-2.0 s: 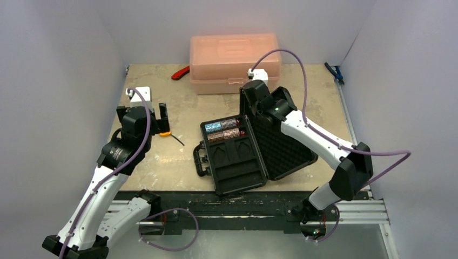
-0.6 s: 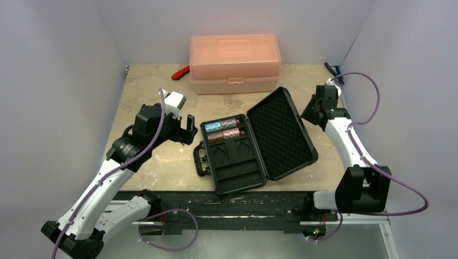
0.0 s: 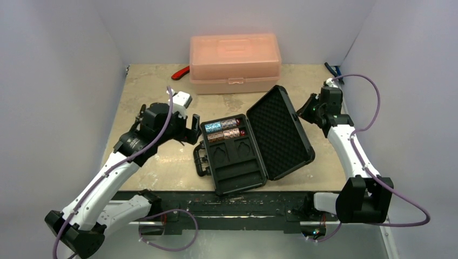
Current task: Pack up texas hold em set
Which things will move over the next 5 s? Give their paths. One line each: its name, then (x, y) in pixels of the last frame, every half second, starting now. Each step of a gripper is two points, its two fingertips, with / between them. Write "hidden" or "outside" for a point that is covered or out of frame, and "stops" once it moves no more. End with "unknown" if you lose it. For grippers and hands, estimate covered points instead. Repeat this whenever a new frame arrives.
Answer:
black poker set case: (255, 144) (251, 145) (248, 145) (243, 145) (234, 147) (233, 147) (232, 147) (231, 150) (230, 153) stops
robot's left gripper: (182, 123)/(201, 131) (208, 132)/(219, 134) (226, 135)/(227, 135) (231, 134)/(231, 134) (236, 132)/(236, 132) (236, 133)/(236, 133) (227, 135)/(228, 135) (211, 147)/(212, 147) (198, 153)/(199, 153) (179, 158)/(192, 157) (169, 164)/(184, 161)
robot's right gripper: (296, 113)/(297, 114) (287, 121)/(287, 121) (280, 121)/(280, 121) (267, 125)/(267, 125) (258, 126)/(258, 126) (253, 129)/(253, 129) (249, 128)/(249, 128) (235, 136)/(235, 136) (225, 147)/(225, 147) (223, 149)/(223, 149) (213, 152)/(213, 152)

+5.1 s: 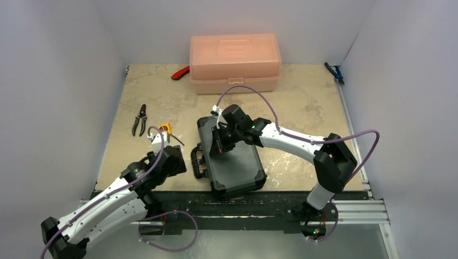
robot's left gripper: (167, 166)/(183, 163) (168, 168)/(182, 163) (177, 167)/(185, 165) (185, 165)/(188, 165) (190, 164)/(191, 163) (192, 161)/(193, 161) (196, 161)/(197, 161) (199, 160)/(199, 160) (201, 160)/(201, 160) stops

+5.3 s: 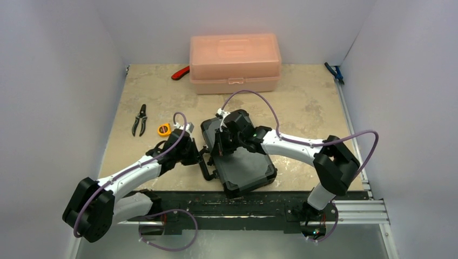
robot's left gripper: (202, 159)/(202, 159) (202, 159)/(203, 159) (206, 162)/(207, 161) (208, 162)/(208, 162) (209, 162)/(210, 162) (204, 159)/(205, 159) (189, 158)/(200, 157) (187, 158)/(199, 159) (202, 169)/(210, 173) (201, 167)/(218, 175) (172, 148)/(194, 155)
robot's right gripper: (212, 154)/(212, 154) (217, 150)/(217, 150) (218, 153)/(218, 153) (217, 152)/(217, 152) (217, 152)/(217, 152) (218, 152)/(218, 152) (222, 149)/(233, 147) (244, 153)/(258, 153) (270, 173)/(278, 175) (258, 161)/(277, 165) (260, 142)/(279, 144)

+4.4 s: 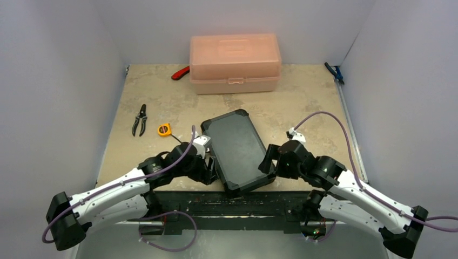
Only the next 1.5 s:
robot's left gripper: (204, 170)/(218, 177) (177, 149)/(199, 156) (152, 149)/(176, 152) (147, 149)/(172, 151)
robot's right gripper: (260, 167)/(279, 171) (259, 144)/(278, 146) (281, 127)/(299, 131) (288, 124)/(306, 129)

